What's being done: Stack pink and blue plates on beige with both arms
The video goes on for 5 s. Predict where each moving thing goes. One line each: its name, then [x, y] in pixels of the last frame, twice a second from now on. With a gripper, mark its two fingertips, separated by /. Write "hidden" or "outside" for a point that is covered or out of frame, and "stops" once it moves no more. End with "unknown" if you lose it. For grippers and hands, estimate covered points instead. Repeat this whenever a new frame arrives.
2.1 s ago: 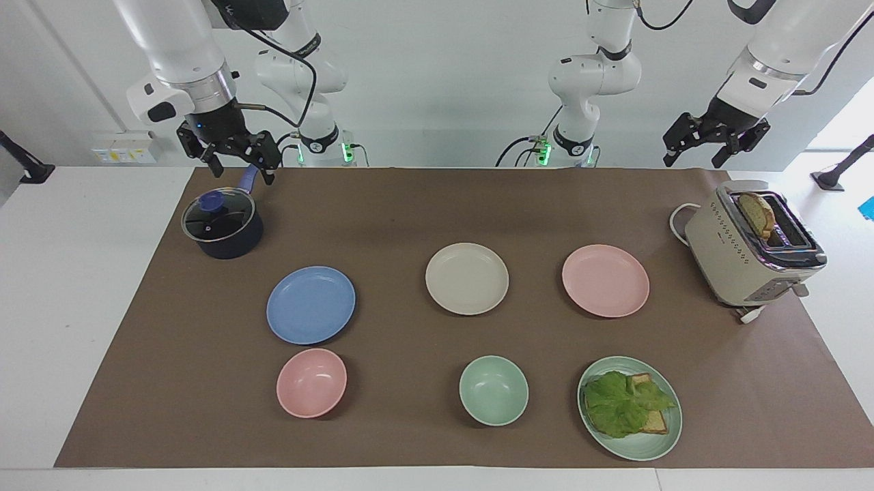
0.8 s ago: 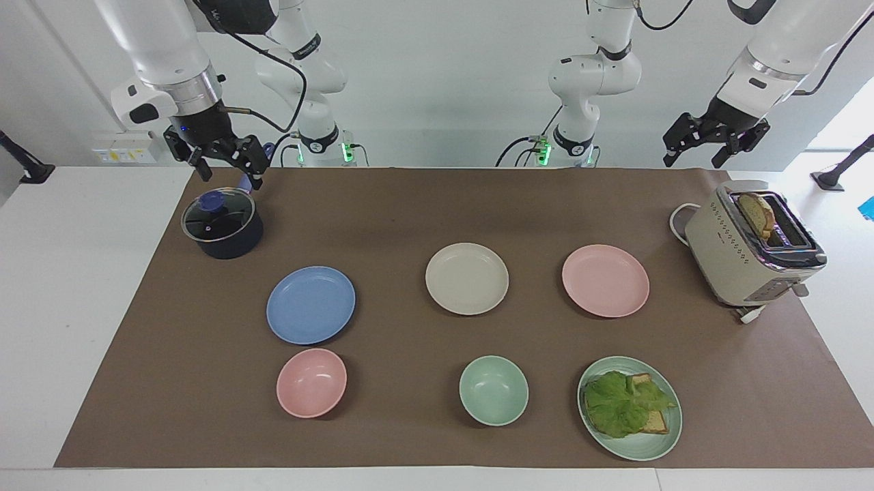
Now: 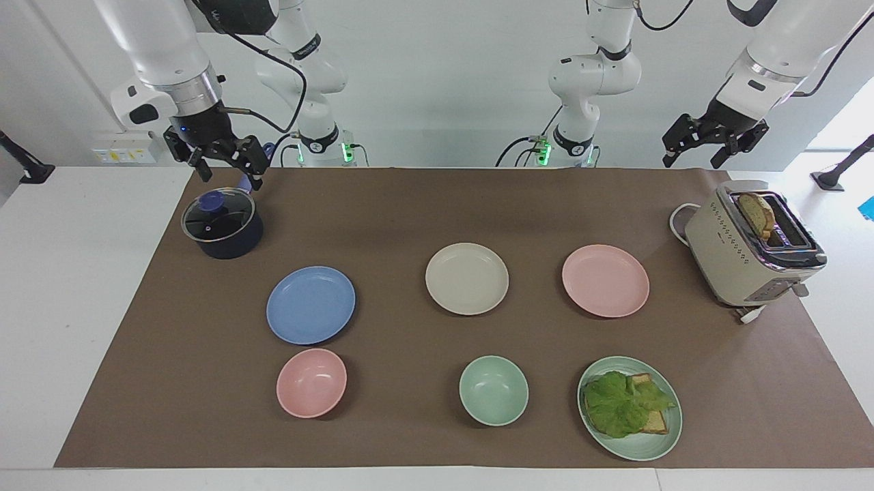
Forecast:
pink plate: [605, 281] [605, 281] [605, 281] [605, 281] [605, 281] [605, 281] [616, 286] [626, 284] [568, 276] [488, 272] [476, 276]
robot's left gripper: [669, 164]/[714, 164] [677, 167]/[721, 167] [668, 212]/[709, 210] [647, 255]/[684, 253] [629, 282]/[663, 280] [632, 285]/[653, 284] [653, 284]/[656, 284] [675, 276]/[677, 276] [604, 269]/[606, 268] [524, 266]/[526, 266] [514, 271]/[516, 271]

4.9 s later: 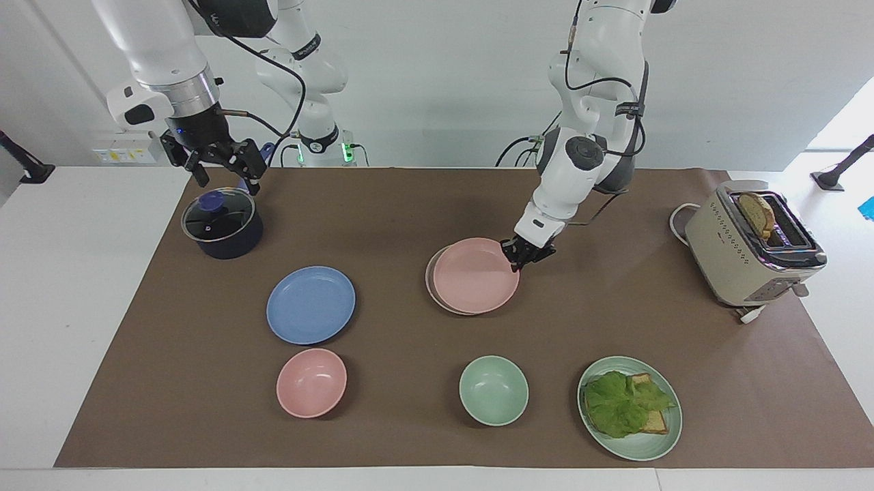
blue plate: [310, 304] [310, 304] [310, 304] [310, 304] [310, 304] [310, 304] [310, 304] [310, 304] [310, 304] [310, 305] [318, 284]
robot's left gripper: [514, 271]/[515, 271] [513, 276]/[514, 276] [513, 277]/[514, 277] [513, 277]/[515, 277] [513, 277]/[517, 277] [505, 278]/[531, 277] [552, 278]/[588, 275] [617, 247]/[656, 247] [641, 229]/[681, 230] [667, 179]/[713, 180] [673, 159]/[721, 161]
robot's right gripper: [206, 184]/[254, 192] [206, 188]/[254, 196] [206, 188]/[254, 196] [203, 198]/[250, 205] [215, 234]/[260, 240] [229, 250]/[272, 255] [236, 273]/[277, 276] [244, 296]/[282, 298] [256, 305]/[287, 306] [269, 307]/[273, 307] [269, 286]/[271, 286]

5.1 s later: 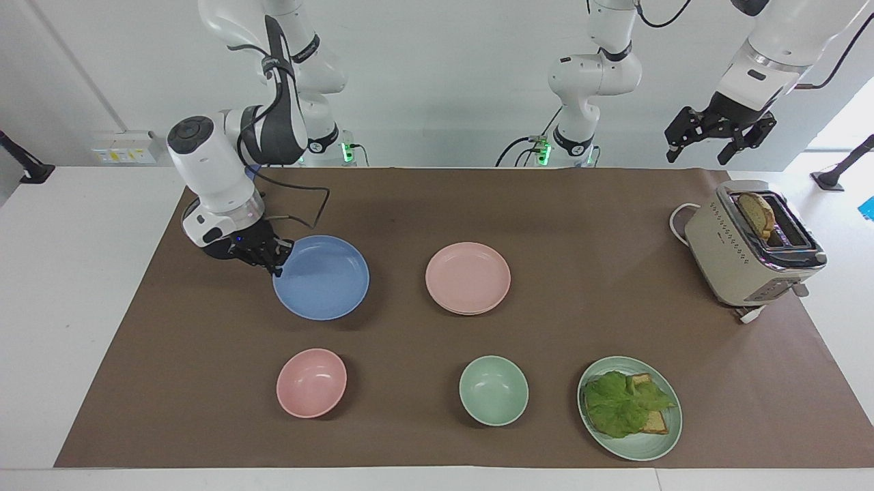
blue plate: [321, 277] [383, 256] [449, 255] [475, 257] [472, 261] [468, 268] stops
robot's right gripper: [276, 274]/[278, 274] [339, 250]/[341, 250] [409, 250]/[410, 250] [435, 254]/[437, 254] [431, 261]/[432, 261] [429, 265]/[436, 264] [414, 265]/[449, 263] [358, 249]/[398, 251] [255, 203]/[296, 210] [201, 171]/[247, 178] [203, 162]/[252, 168]

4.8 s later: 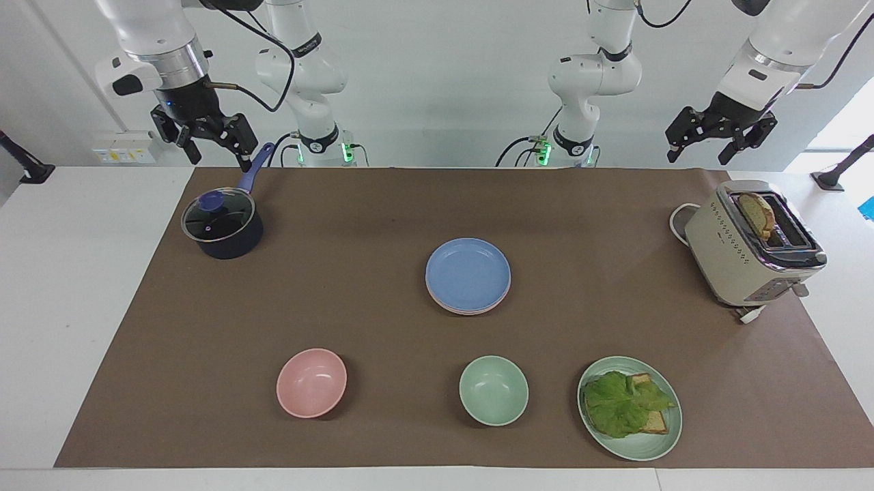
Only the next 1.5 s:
robot's right gripper: [198, 160]/[246, 168] [211, 164]/[261, 170] stops

